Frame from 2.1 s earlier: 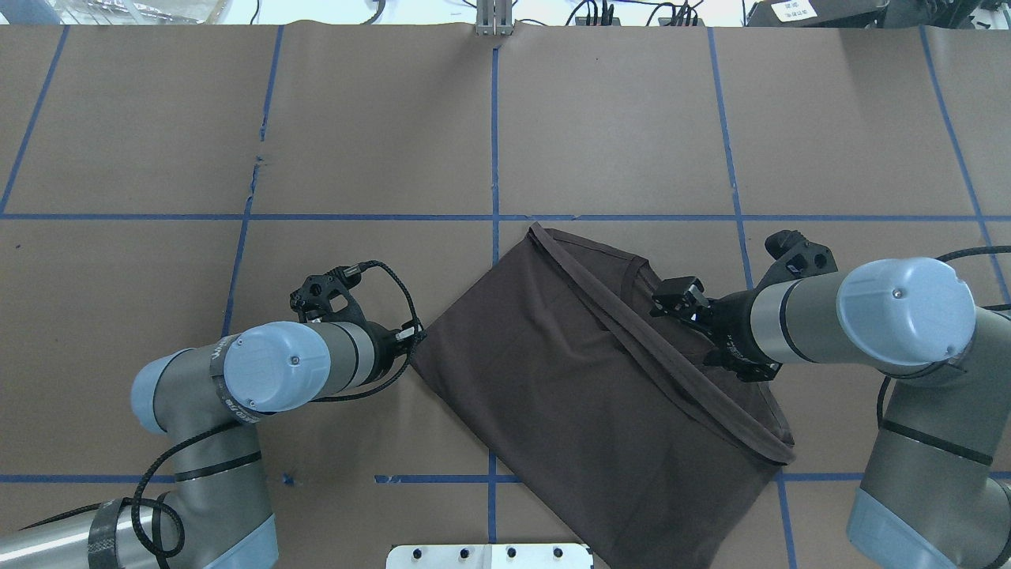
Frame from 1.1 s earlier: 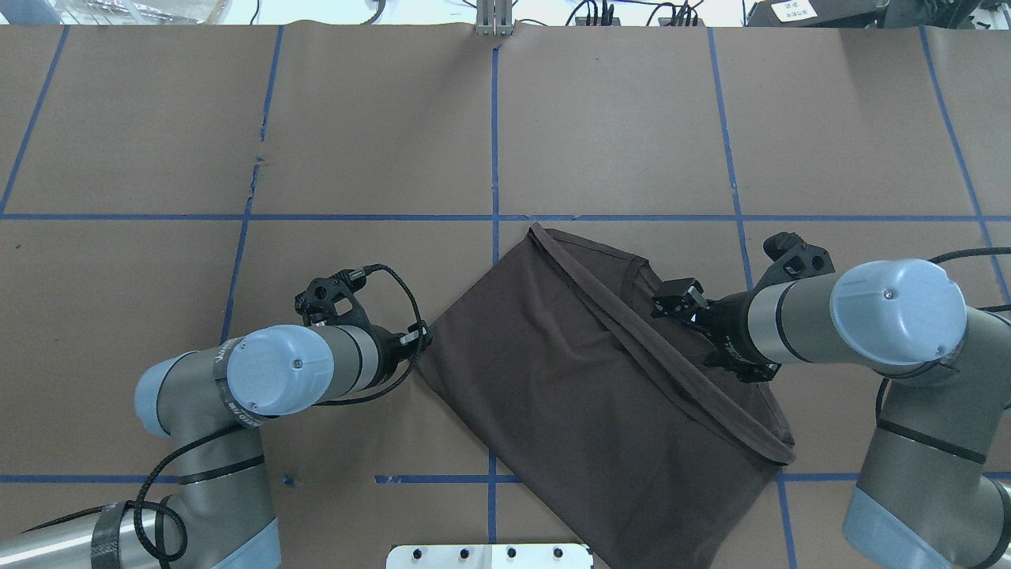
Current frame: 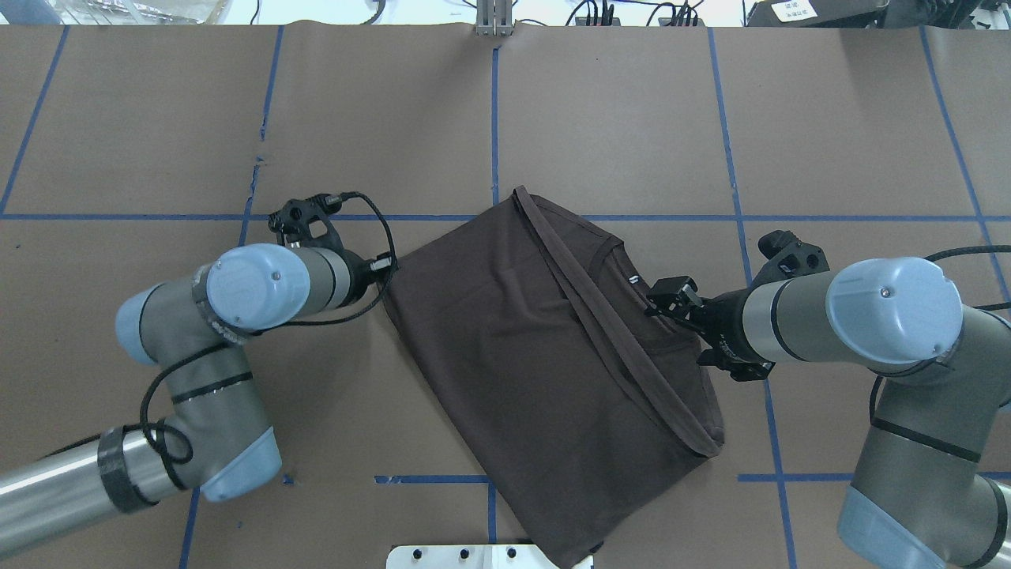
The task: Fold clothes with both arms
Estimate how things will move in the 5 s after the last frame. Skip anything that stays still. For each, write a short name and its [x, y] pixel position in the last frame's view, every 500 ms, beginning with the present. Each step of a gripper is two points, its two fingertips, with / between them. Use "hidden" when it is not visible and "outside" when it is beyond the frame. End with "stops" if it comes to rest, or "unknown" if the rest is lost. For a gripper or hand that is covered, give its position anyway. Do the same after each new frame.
dark brown T-shirt: [551, 370] [510, 312] [501, 299] stops
robot's left gripper: [380, 277]/[381, 277] [386, 160]/[386, 159] [401, 147]/[413, 139] [371, 185]/[399, 167] [365, 191]/[393, 173] stops
robot's right gripper: [652, 311]/[700, 355] [625, 302]/[673, 346] [574, 298]/[622, 340] [551, 349]/[612, 361] [552, 396]/[611, 376] [559, 416]/[614, 388] [584, 413]/[637, 383] [652, 398]/[703, 366] [605, 378]/[658, 347] [566, 382]/[619, 353] [565, 401]/[616, 372]

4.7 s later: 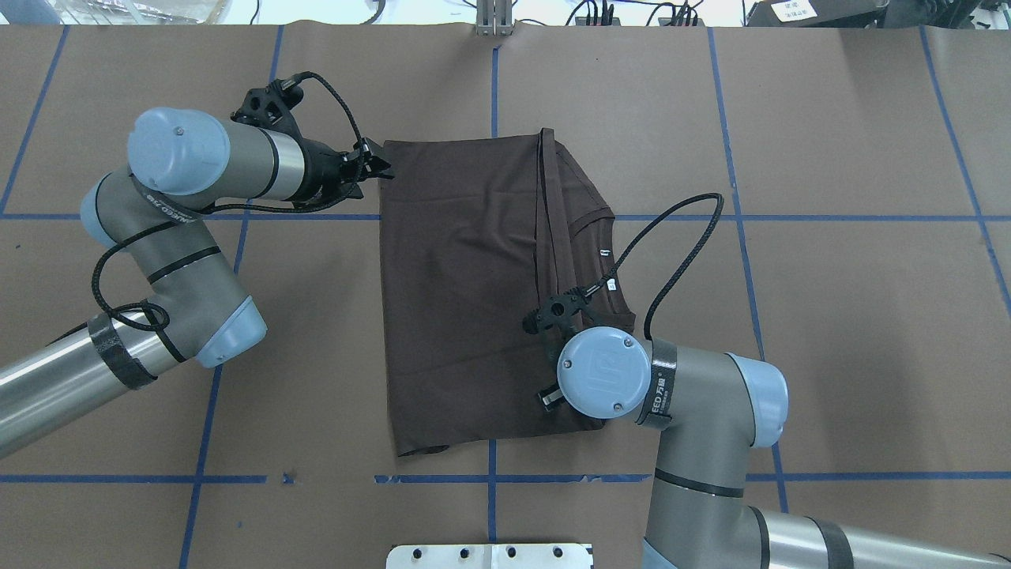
robot's right gripper: [563, 391]/[615, 362] [569, 401]/[621, 371] [603, 382]/[653, 352] [650, 360]/[700, 329] [589, 322]/[641, 295] [554, 289]/[605, 266] [595, 269]/[646, 246] [608, 266]/[662, 248] [559, 304]/[617, 317] [551, 364]/[594, 388] [568, 379]/[608, 405]

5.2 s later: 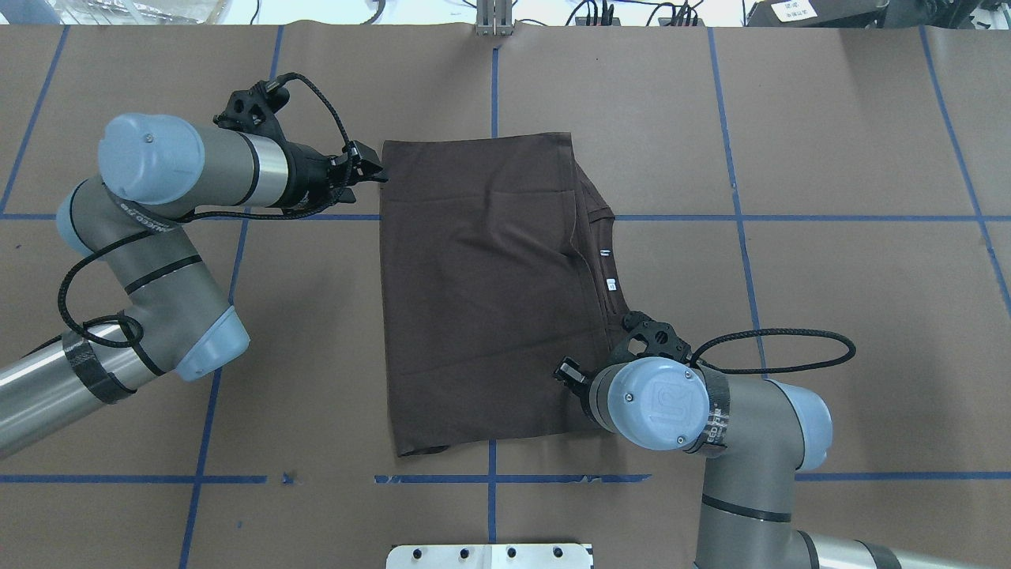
robot's left gripper: [355, 195]/[384, 176] [355, 195]/[384, 176] [355, 196]/[385, 177] [356, 197]/[386, 178] [356, 197]/[386, 178] [356, 197]/[386, 178] [356, 198]/[386, 179] [356, 200]/[386, 179] [359, 205]/[387, 182] [356, 297]/[386, 268] [356, 396]/[391, 366]
robot's right gripper: [573, 382]/[612, 409] [575, 388]/[613, 416] [577, 389]/[615, 416] [589, 395]/[624, 420] [586, 407]/[622, 431] [587, 411]/[615, 430] [589, 409]/[609, 422] [597, 410]/[599, 412] [587, 408]/[589, 410] [581, 427]/[583, 429] [582, 431]/[584, 433]

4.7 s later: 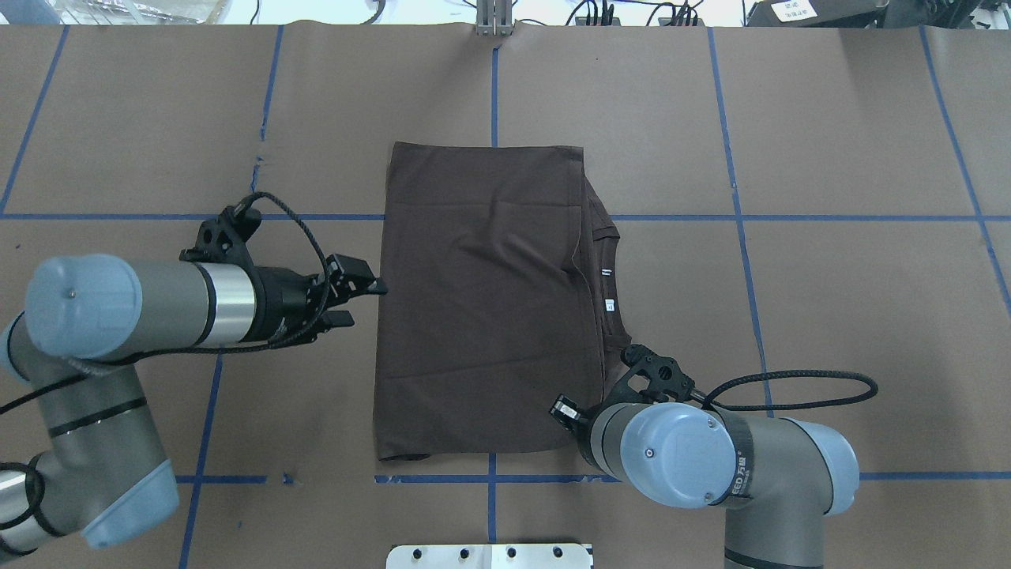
dark brown T-shirt: [498, 302] [498, 303] [498, 305] [498, 305] [498, 305] [498, 305] [498, 311] [502, 336] [504, 339] [505, 312] [505, 287]
robot's left gripper: [351, 338]/[383, 309] [362, 423]/[398, 393] [368, 469]/[402, 442] [371, 464]/[394, 446] [373, 463]/[390, 450] [378, 464]/[393, 453] [388, 457]/[389, 457] [389, 468]/[390, 467] [391, 445]/[392, 444] [393, 343]/[394, 342] [387, 251]/[388, 251]
robot's right gripper: [581, 430]/[583, 431] [582, 432]/[584, 433] [582, 433]/[584, 434] [582, 432]/[584, 433] [582, 431]/[584, 433] [582, 431]/[584, 433] [582, 432]/[584, 434] [589, 457]/[591, 458] [596, 424]/[598, 426] [582, 311]/[584, 313] [571, 248]/[572, 250]

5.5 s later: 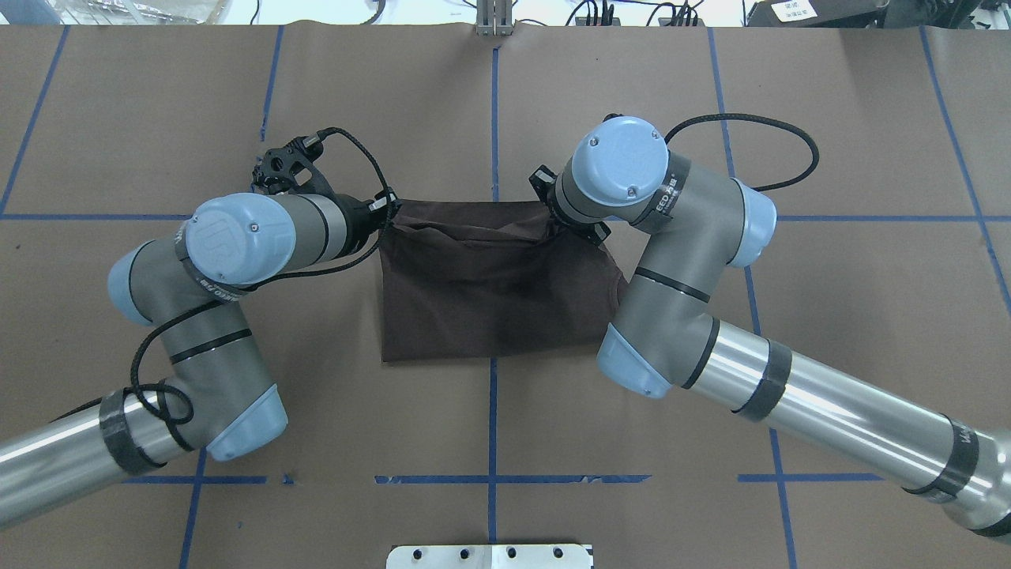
robot's left gripper: [386, 219]/[387, 218] [364, 170]/[389, 152] [313, 167]/[361, 145] [91, 124]/[146, 134] outside outside outside outside outside outside outside
robot's right gripper: [559, 217]/[561, 218] [570, 173]/[587, 185] [605, 161]/[654, 189] [811, 120]/[868, 138] outside outside outside outside outside stops

